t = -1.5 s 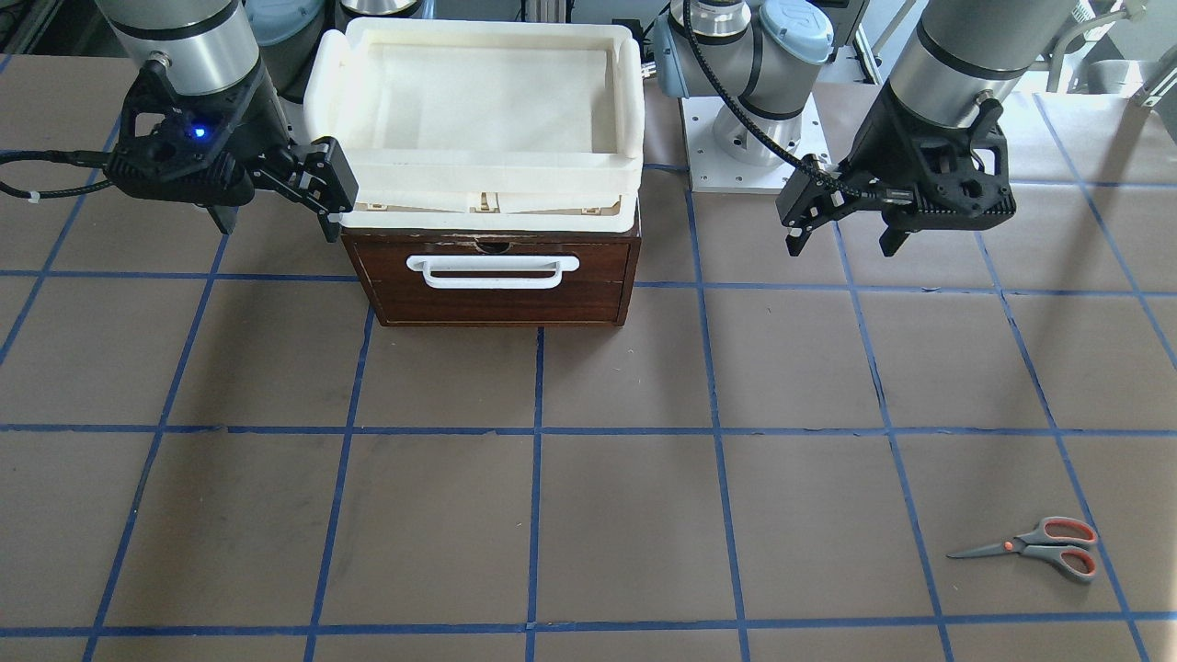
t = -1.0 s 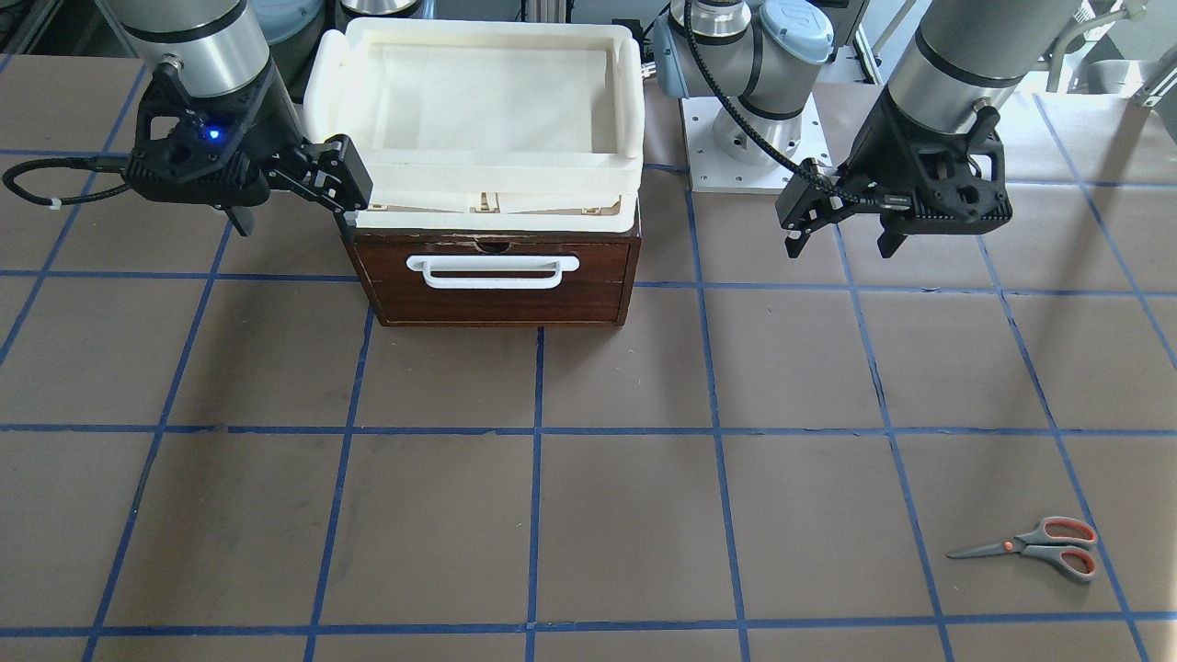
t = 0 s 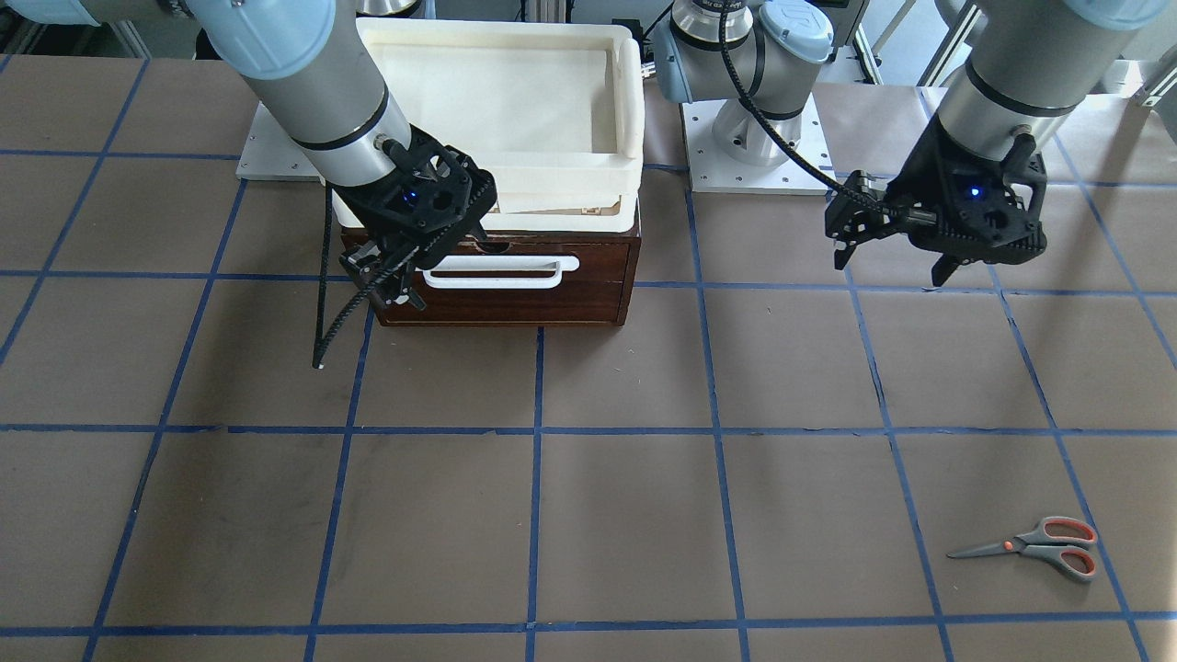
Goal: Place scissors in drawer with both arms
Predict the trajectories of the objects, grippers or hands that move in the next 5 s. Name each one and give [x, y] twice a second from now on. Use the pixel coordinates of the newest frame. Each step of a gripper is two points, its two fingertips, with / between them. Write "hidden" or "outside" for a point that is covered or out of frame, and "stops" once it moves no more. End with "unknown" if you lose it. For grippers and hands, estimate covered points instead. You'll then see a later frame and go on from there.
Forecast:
robot's left gripper: [926, 280]/[838, 266] [1025, 316]/[938, 286] [1069, 375]/[988, 333] [1088, 443]/[1015, 392] [1083, 503]/[1023, 444] [1089, 557]/[1036, 492] [1081, 583]/[1035, 517] [1063, 590]/[1022, 526] [1047, 591]/[1011, 531] stops
robot's right gripper: [478, 237]/[421, 299] [460, 242]/[446, 314] [485, 264]/[489, 334] [491, 279]/[495, 344] [486, 278]/[489, 341] [483, 271]/[486, 333] [486, 278]/[491, 342] [486, 274]/[491, 338] [491, 270]/[496, 335] [492, 259]/[496, 322] [494, 274]/[498, 326]

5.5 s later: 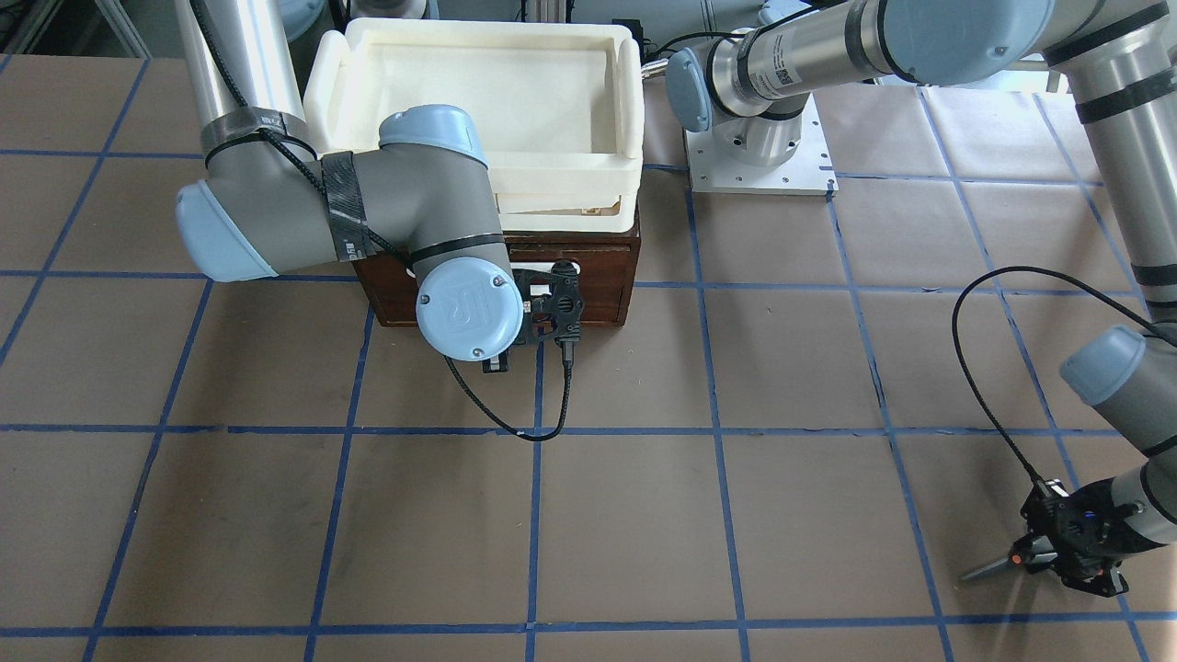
scissors with orange and grey handles: [1035, 557] [1023, 547] [1011, 536] [985, 520] [910, 486] [798, 439] [698, 387] [625, 350] [565, 320] [542, 309] [533, 306]
wooden drawer with white handle: [495, 269] [495, 285] [496, 302] [498, 320] [502, 340] stops
robot's left gripper: [1030, 571]/[1015, 546] [1033, 572]/[1020, 549] [1027, 559]/[1014, 536] [990, 536]/[977, 510] [914, 501]/[901, 475] [807, 450]/[795, 425] [696, 394]/[685, 371] [609, 356]/[599, 334] [549, 326]/[541, 305] [545, 320]/[538, 299] [526, 310]/[519, 288]
robot's right gripper: [495, 281]/[497, 326] [497, 308]/[499, 347] [502, 364]/[505, 401] [503, 419]/[506, 458] [501, 442]/[506, 482] [482, 416]/[476, 480] [374, 354]/[329, 436] [286, 282]/[194, 337] [303, 256]/[199, 267] [329, 250]/[229, 245] [333, 251]/[235, 245]

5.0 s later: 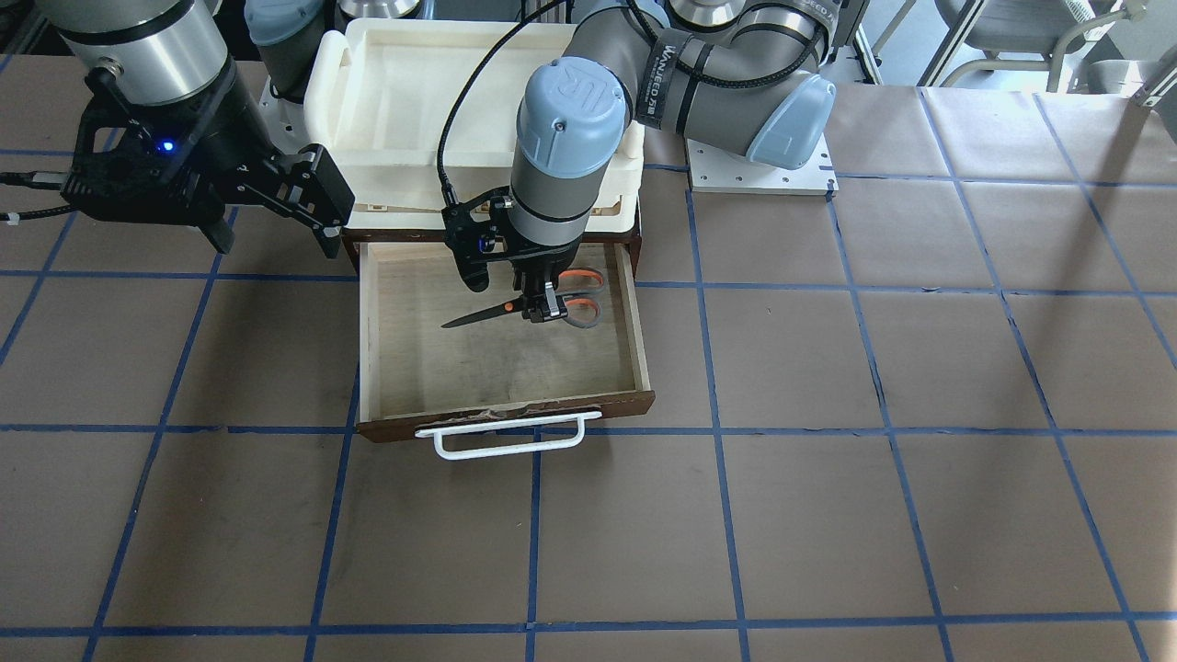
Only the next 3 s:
robot's left gripper: [527, 311]/[520, 290] [533, 320]/[510, 256] [564, 296]/[515, 239] [665, 284]/[585, 244] [801, 274]/[707, 258] [851, 263]/[763, 262] [865, 270]/[779, 274]

